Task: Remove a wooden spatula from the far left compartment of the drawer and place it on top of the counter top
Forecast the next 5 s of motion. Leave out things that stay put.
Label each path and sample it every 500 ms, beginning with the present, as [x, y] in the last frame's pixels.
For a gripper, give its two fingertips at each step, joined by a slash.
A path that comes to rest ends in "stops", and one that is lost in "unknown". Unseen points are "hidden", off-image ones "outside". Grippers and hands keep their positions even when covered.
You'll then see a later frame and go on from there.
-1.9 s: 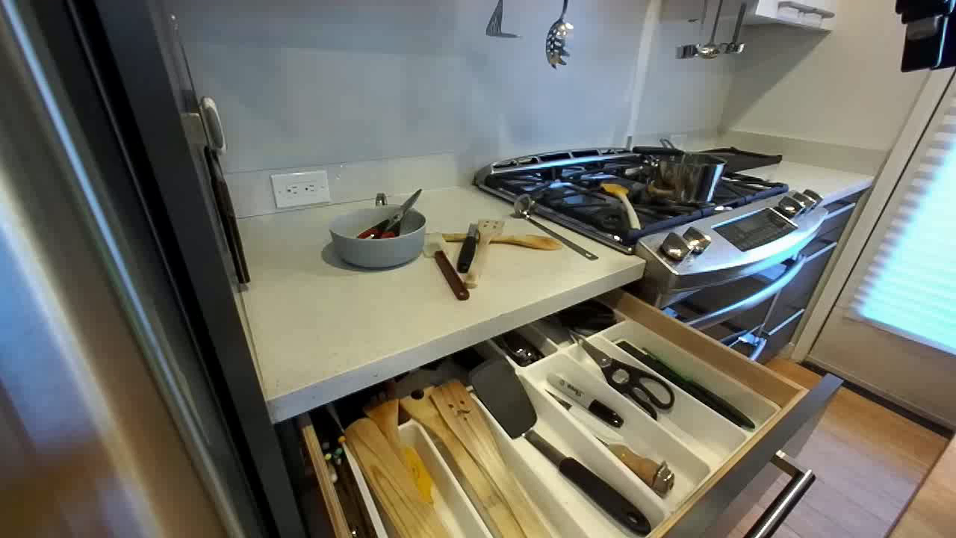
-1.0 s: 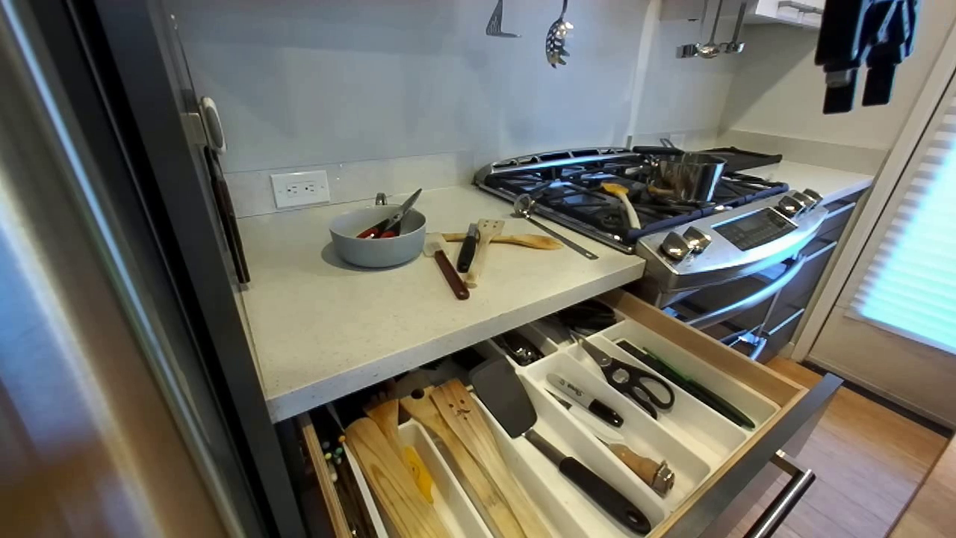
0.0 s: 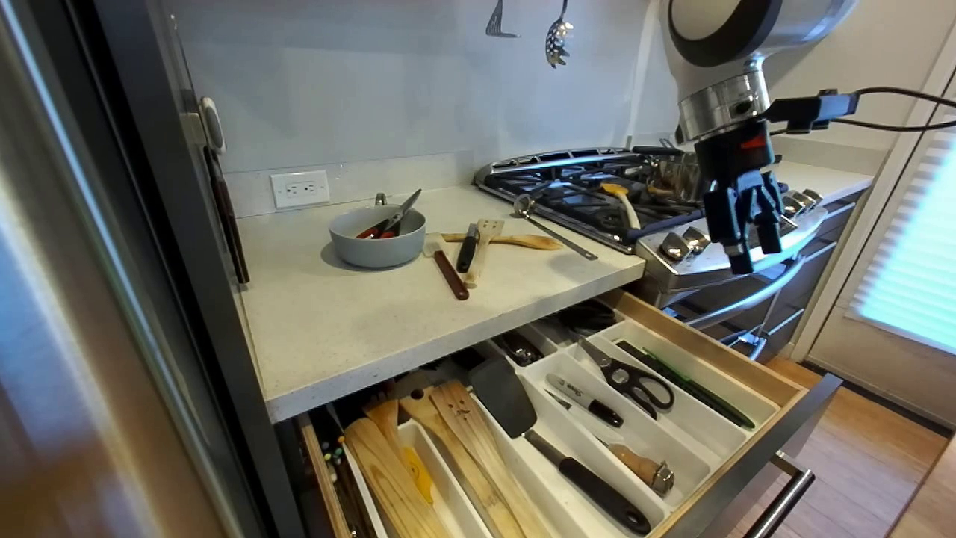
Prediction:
gripper: [772, 254]/[746, 273] [624, 314]/[602, 345] [592, 330]/[572, 363] [588, 388]/[550, 416] [505, 438]/[462, 477] [499, 438]/[456, 477] [479, 448]/[432, 490] [455, 489]/outside [487, 487]/[430, 526] [473, 484]/[418, 518] [448, 493]/[388, 535]

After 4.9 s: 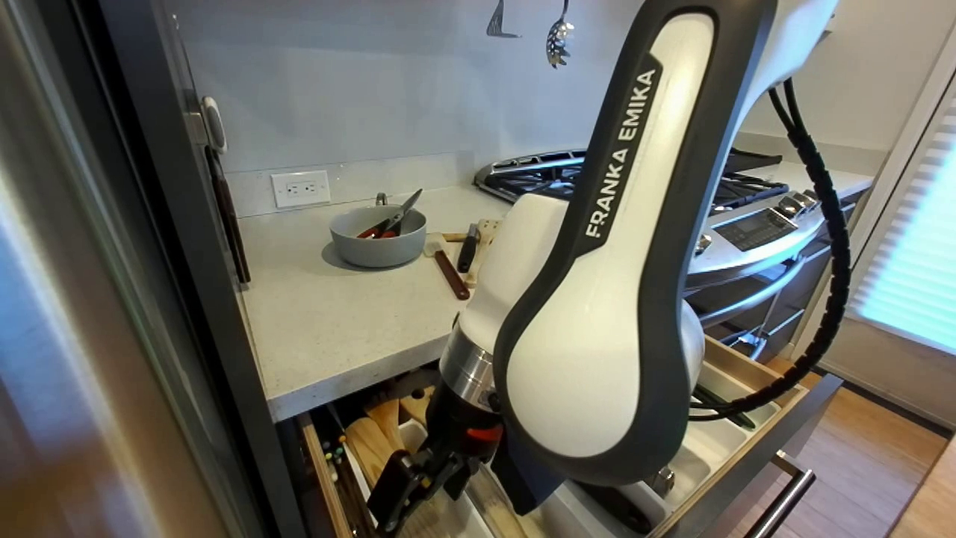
wide wooden spatula: [400, 490] [400, 490] [402, 494] [406, 503] stops
utensil drawer with white organizer: [559, 445] [559, 445] [563, 449] [573, 459] stops
gripper: [446, 495]/outside [459, 484]/[405, 519] [456, 492]/[403, 532] [464, 500]/outside [436, 510]/outside [411, 522]/outside outside [452, 532]/outside [456, 536]/outside outside outside

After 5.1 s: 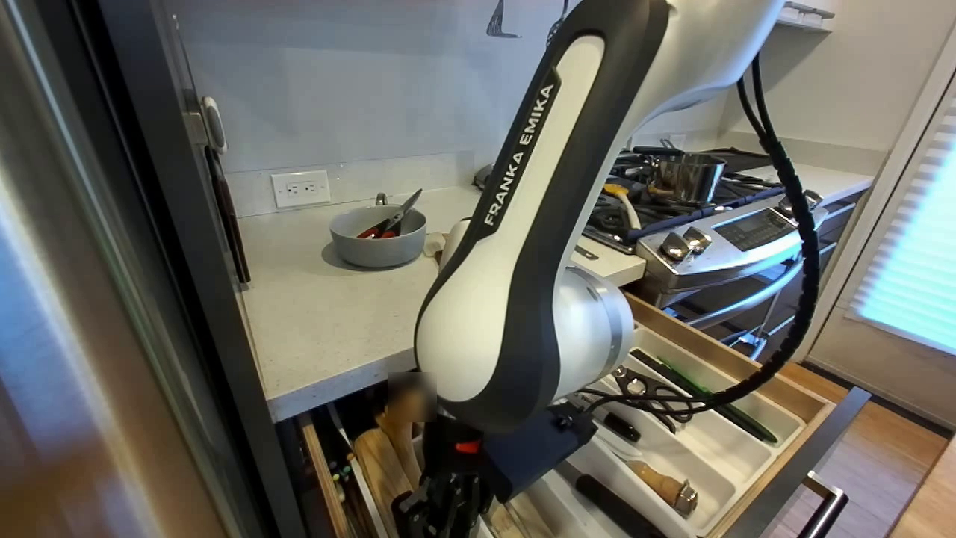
wide wooden spatula: [409, 508] [407, 502] [405, 497] [405, 478] [427, 460] [428, 471] [424, 504] [467, 429] [474, 342] [513, 265] [541, 228]
utensil drawer with white organizer: [578, 463] [575, 460] [571, 456] [559, 445] stops
gripper: outside outside outside [431, 529]/[427, 532] [445, 478]/[441, 479] [451, 485]/[448, 485] outside [478, 425]/[475, 424] [487, 324]/[484, 322] [518, 256]/[516, 254] [557, 205]/[556, 202]

